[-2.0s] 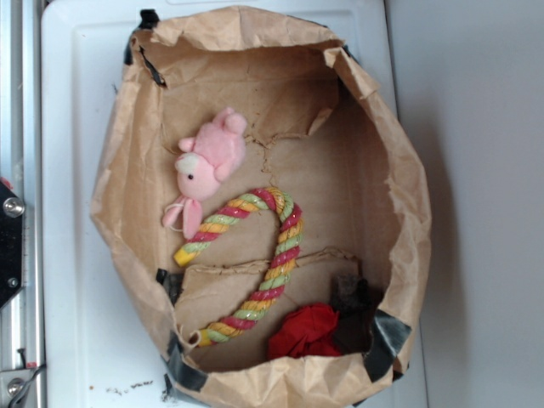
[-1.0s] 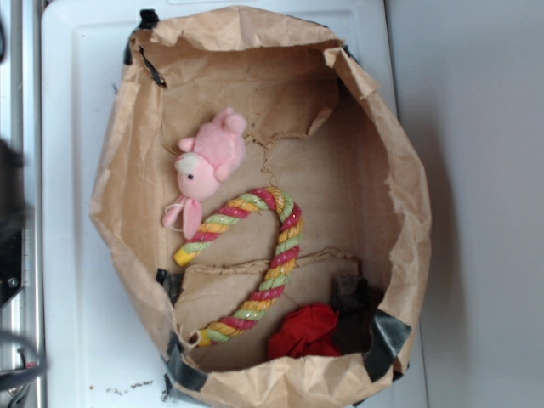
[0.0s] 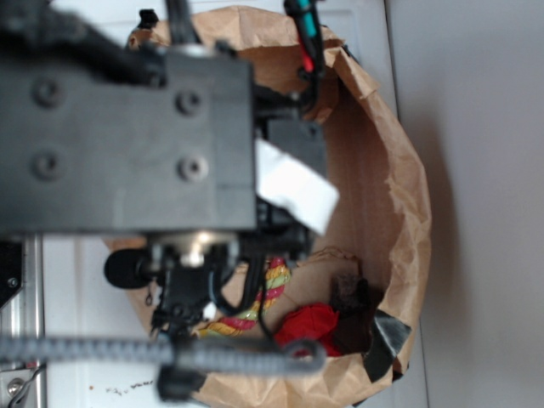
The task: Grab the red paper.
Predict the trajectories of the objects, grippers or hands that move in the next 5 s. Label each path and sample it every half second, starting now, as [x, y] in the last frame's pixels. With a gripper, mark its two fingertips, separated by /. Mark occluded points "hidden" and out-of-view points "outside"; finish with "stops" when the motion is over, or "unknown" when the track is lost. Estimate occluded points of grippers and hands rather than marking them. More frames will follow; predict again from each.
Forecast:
black robot gripper: [276, 166]/[212, 302] [255, 189]/[174, 330] [293, 208]/[208, 331] [288, 206]/[200, 331] [259, 197]/[157, 331] [190, 147]/[95, 307] [204, 136]/[123, 289] [243, 132]/[173, 275] [285, 140]/[219, 265] [314, 188]/[236, 298] [333, 238]/[234, 333]

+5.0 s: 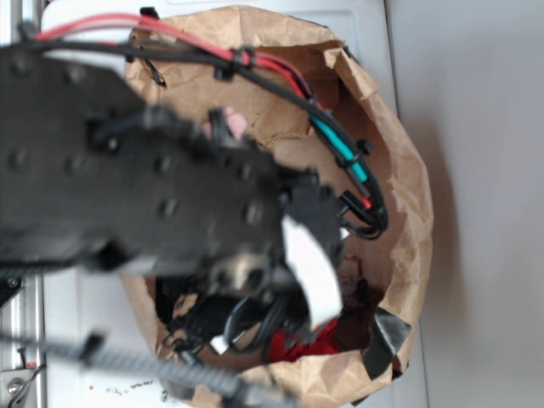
black robot gripper: [333, 238]/[234, 333] [327, 228]/[236, 319] [333, 229]/[242, 317] [346, 233]/[256, 314] [366, 242]/[276, 317] [370, 243]/[279, 313] [348, 247]/[253, 308] [336, 251]/[242, 308] [337, 256]/[244, 312] [341, 271]/[247, 323] [344, 285]/[251, 333]

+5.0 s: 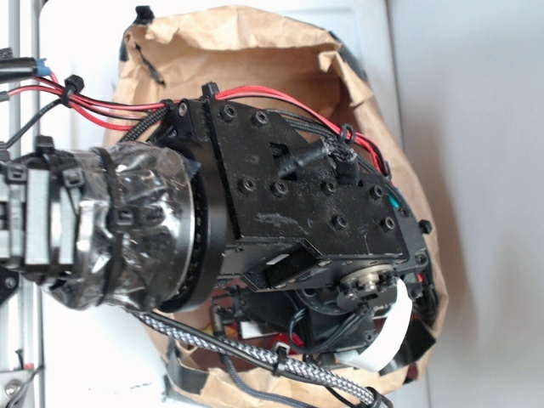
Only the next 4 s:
crumpled red paper: [304, 335] hidden hidden hidden hidden [295, 333] [282, 322] [278, 300] [261, 268]
black robot gripper: [344, 285]/[251, 333] [342, 302]/[251, 348] [341, 320]/[251, 364] [336, 327]/[254, 367] [330, 326]/[260, 361] [323, 323]/[263, 356] [312, 314]/[251, 351] [308, 278]/[249, 340] [286, 236]/[234, 319]

